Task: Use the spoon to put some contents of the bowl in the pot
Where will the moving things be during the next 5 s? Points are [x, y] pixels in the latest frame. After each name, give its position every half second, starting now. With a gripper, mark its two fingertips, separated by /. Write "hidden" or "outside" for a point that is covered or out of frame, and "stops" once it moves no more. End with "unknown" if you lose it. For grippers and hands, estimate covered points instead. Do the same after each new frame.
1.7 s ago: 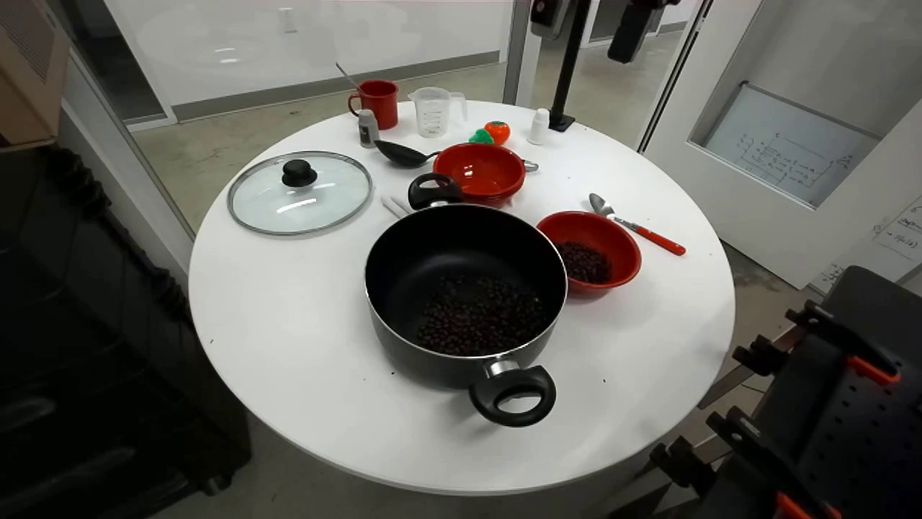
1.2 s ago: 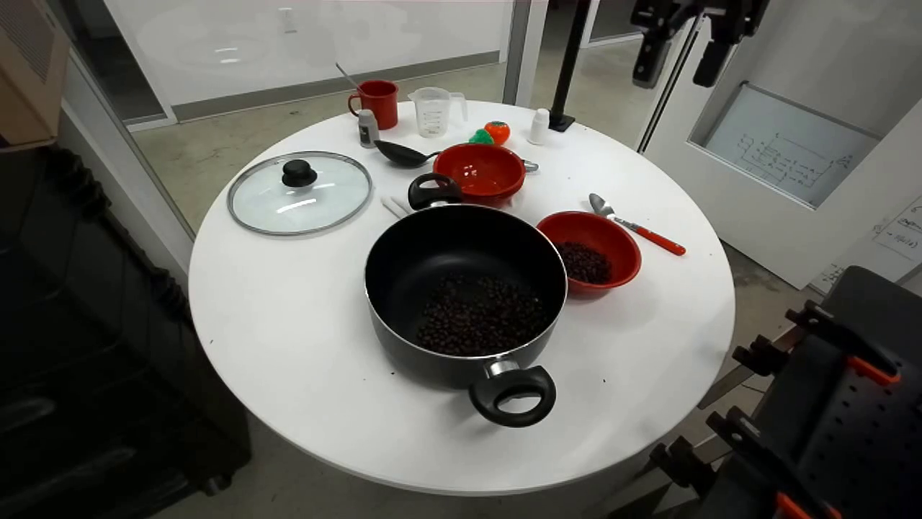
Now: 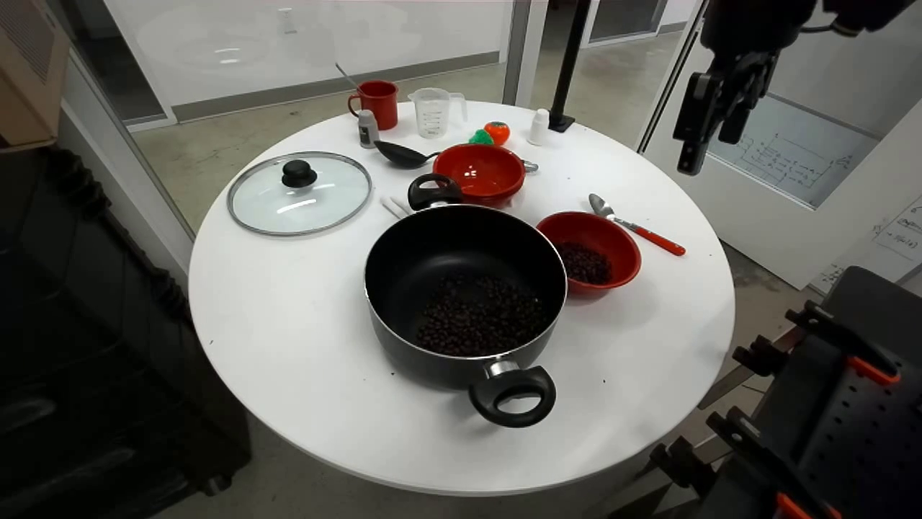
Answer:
gripper: [725, 142]/[688, 172] [709, 161]/[673, 197] [750, 162]/[708, 190] [750, 154]/[714, 185] [707, 164]/[673, 189] [706, 141]/[679, 177] [705, 151]/[677, 188] [694, 179]/[668, 215] [688, 204]/[668, 237] [689, 205]/[672, 236] [680, 211]/[665, 242]

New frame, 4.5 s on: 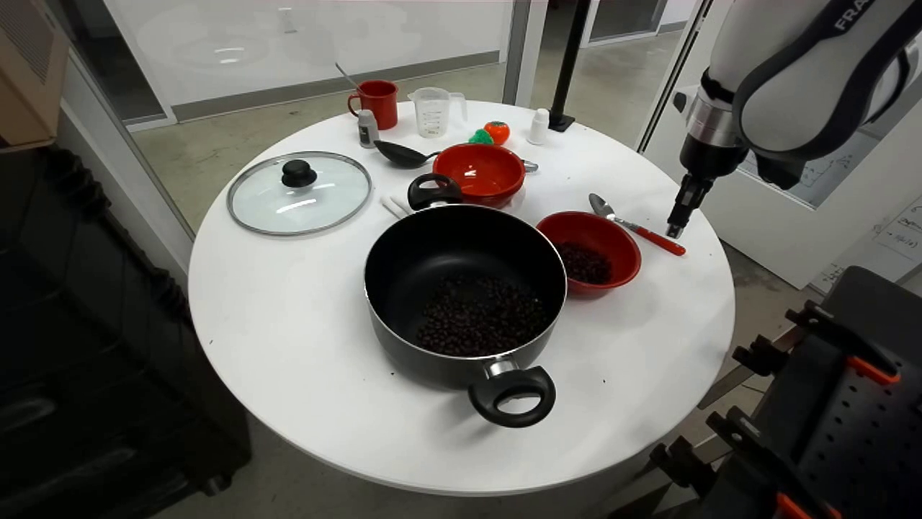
metal spoon with red handle: [635, 226] [635, 226] [635, 226] [635, 226] [634, 226] [632, 225] [630, 215] [623, 186] [617, 175] [612, 185] [607, 195]
gripper: [689, 205]/[672, 236] [679, 212]/[664, 243] [676, 227]/[661, 257] [678, 240]/[664, 263] [678, 242]/[665, 258] [670, 247]/[666, 252] [668, 240]/[663, 245] [661, 219]/[656, 223] [657, 157]/[651, 161] [650, 152]/[646, 158] [656, 194]/[656, 202]

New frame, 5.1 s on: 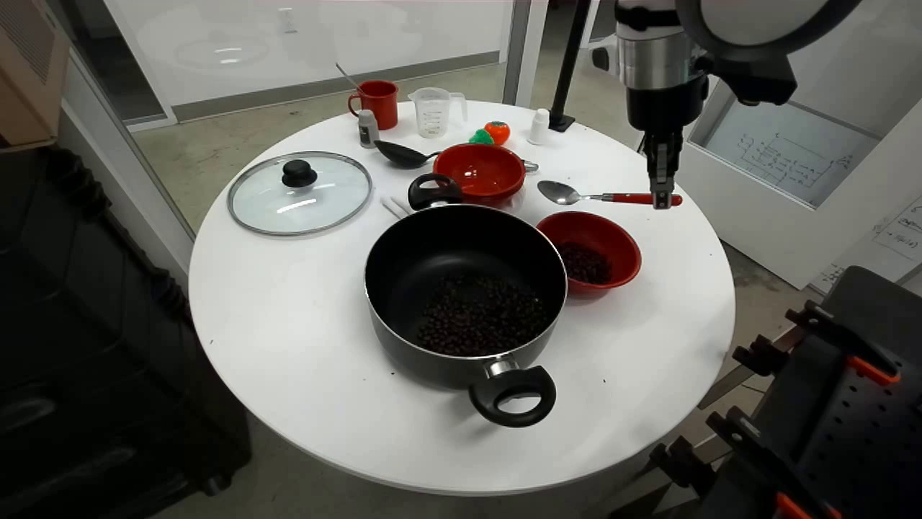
metal spoon with red handle: [606, 196] [620, 200] [634, 204] [643, 207] [645, 208] [644, 202] [639, 207] [629, 218] stops
gripper: [661, 196]/[661, 205] [701, 200]/[701, 210] [696, 191]/[698, 202] [694, 185]/[697, 196] [691, 189]/[695, 200] [690, 173]/[695, 184] [683, 178]/[688, 189] [670, 180]/[675, 191] [675, 181]/[681, 193] [672, 185]/[679, 195] [662, 181]/[668, 192]

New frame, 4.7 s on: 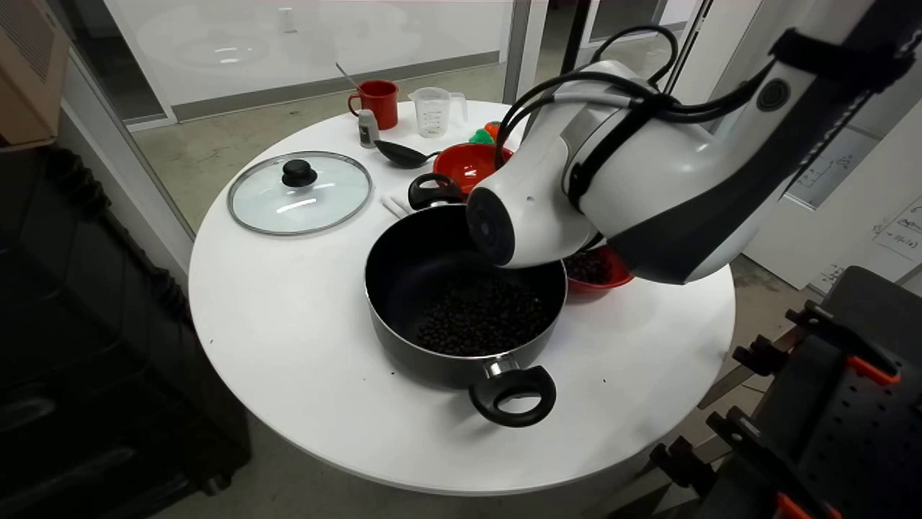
metal spoon with red handle: [624, 221] [621, 219] [619, 213] [623, 214] [621, 221] [617, 227] [614, 231] [613, 236] [615, 240] [617, 245] [619, 253]
gripper: [669, 182]/[675, 192] [656, 181]/[663, 192] [655, 174]/[662, 185] [658, 170]/[665, 181] [654, 180]/[661, 190] [649, 187]/[657, 197] [650, 192]/[657, 202] [662, 207]/[667, 218] [663, 221]/[667, 231] [661, 226]/[665, 236] [658, 235]/[662, 245]

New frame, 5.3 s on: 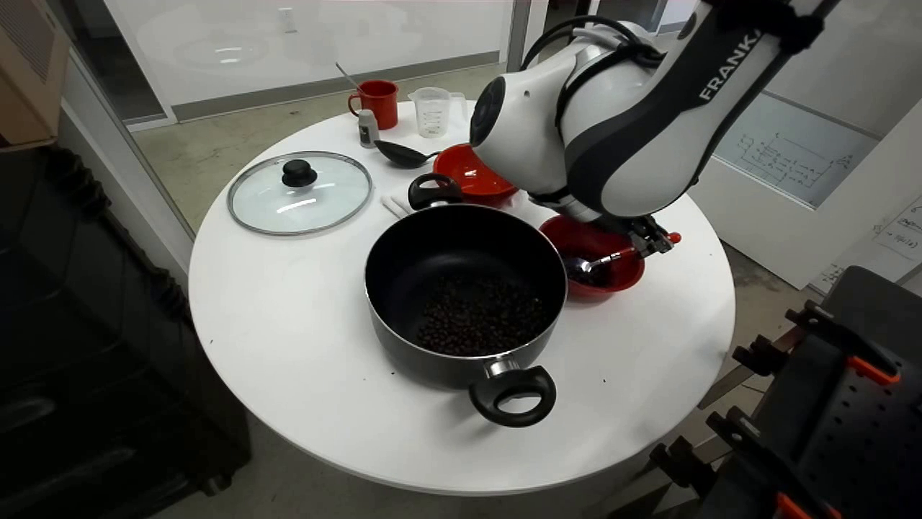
metal spoon with red handle: [619, 255] [621, 254] [621, 252] [621, 252] [625, 253] [629, 254] [624, 247] [618, 228] [608, 208] [589, 195] [564, 194]
gripper: [660, 236]/[665, 246] [667, 238]/[671, 247] [666, 235]/[670, 244] [665, 236]/[669, 245] [674, 235]/[678, 244] [680, 240]/[683, 249] [672, 236]/[676, 245] [670, 217]/[673, 226] [662, 198]/[665, 207] [648, 183]/[650, 193] [625, 175]/[628, 185]

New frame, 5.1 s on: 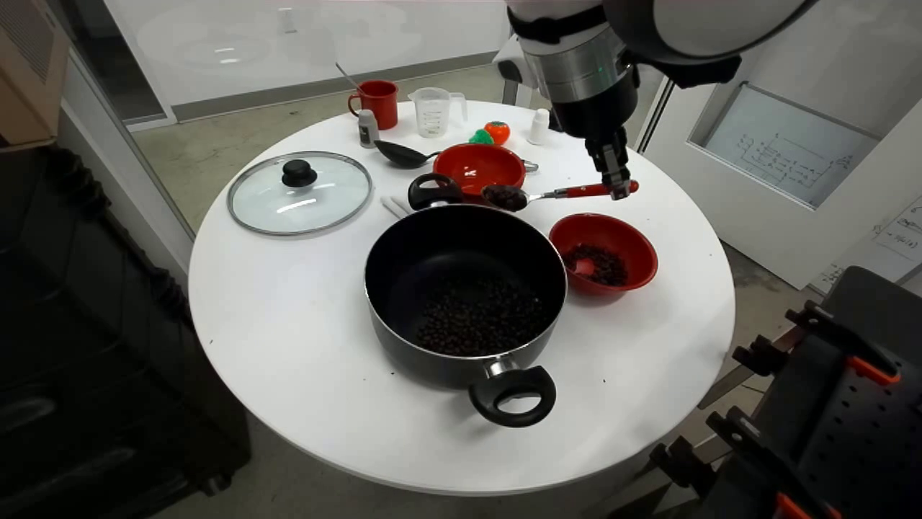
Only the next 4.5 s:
metal spoon with red handle: [558, 193] [526, 244] [509, 273] [508, 267] [529, 252] [576, 203] [641, 159] [635, 164] [613, 174] [601, 193]
gripper: [616, 182]/[619, 193] [591, 240]/[594, 254] [593, 255]/[593, 271] [608, 248]/[606, 265] [599, 250]/[596, 265] [632, 220]/[628, 231] [690, 177]/[685, 184] [685, 179]/[679, 185] [649, 190]/[645, 196] [641, 204]/[638, 210]

